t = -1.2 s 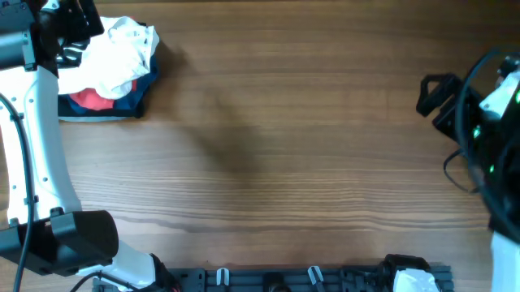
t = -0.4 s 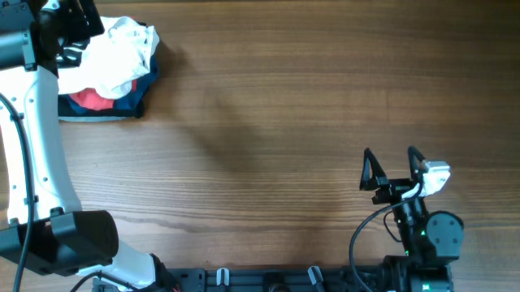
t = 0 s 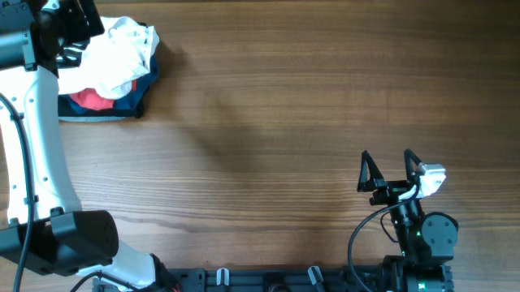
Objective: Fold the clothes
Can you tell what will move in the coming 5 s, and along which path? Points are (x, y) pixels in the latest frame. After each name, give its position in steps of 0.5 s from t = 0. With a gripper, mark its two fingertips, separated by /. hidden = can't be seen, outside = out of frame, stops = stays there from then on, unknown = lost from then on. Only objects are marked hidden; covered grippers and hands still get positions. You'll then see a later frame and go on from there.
robot's left gripper: (41, 22)/(91, 10) (41, 22)/(91, 10) (40, 21)/(91, 10) outside outside/(66, 40) (87, 131)/(138, 126) (127, 145)/(174, 151) (129, 146)/(176, 150) (131, 147)/(177, 152) (137, 153)/(181, 157) (137, 153)/(181, 157)

